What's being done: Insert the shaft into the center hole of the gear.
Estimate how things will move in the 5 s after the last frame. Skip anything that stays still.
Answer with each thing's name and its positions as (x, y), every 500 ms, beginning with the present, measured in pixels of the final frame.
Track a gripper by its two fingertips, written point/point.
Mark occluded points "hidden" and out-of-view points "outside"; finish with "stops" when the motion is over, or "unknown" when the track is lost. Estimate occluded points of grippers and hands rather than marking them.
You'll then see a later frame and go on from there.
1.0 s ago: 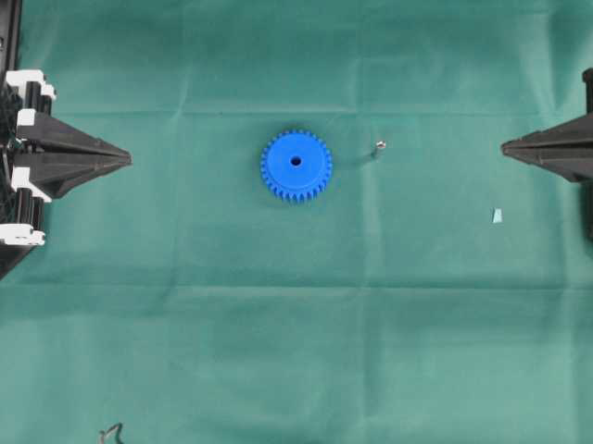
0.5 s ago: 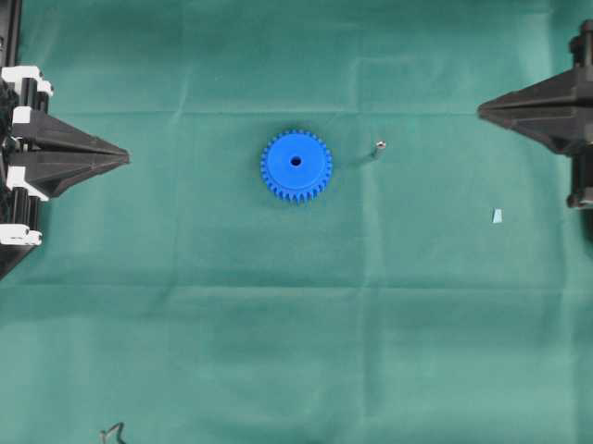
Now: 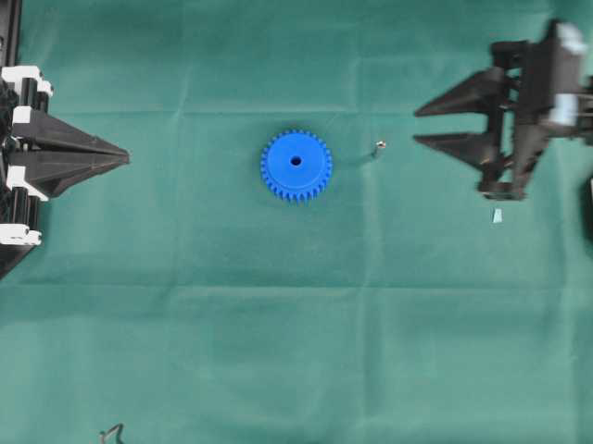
small metal shaft: (379, 149) (379, 149) (379, 147) (381, 143) (382, 138) (365, 137) (335, 139) (317, 141) hidden hidden hidden
right gripper: (414, 114)/(413, 138) (381, 120)/(375, 170) (377, 125)/(371, 167) (378, 124)/(375, 154) (380, 123)/(378, 141) (363, 125)/(362, 137) (333, 130)/(332, 140) (310, 135)/(310, 145) (300, 144)/(299, 153) (290, 152)/(289, 161) (288, 154)/(286, 163)

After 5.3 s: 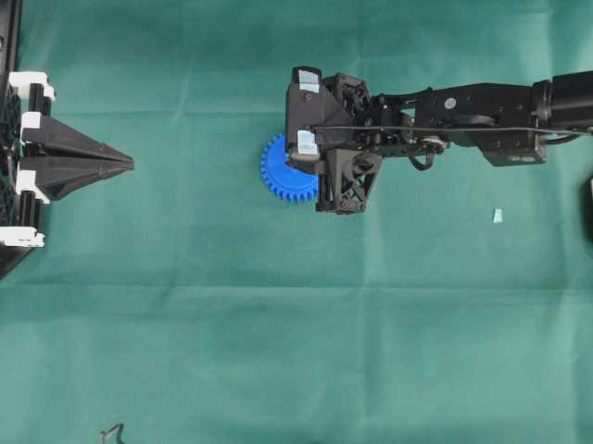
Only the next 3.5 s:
right gripper: (288, 154)/(286, 163) (289, 142)/(287, 154) (290, 148)/(289, 158) (287, 154)/(286, 163) (287, 154)/(286, 166) (293, 139)/(292, 165) (301, 116)/(300, 162) (306, 104)/(304, 161)

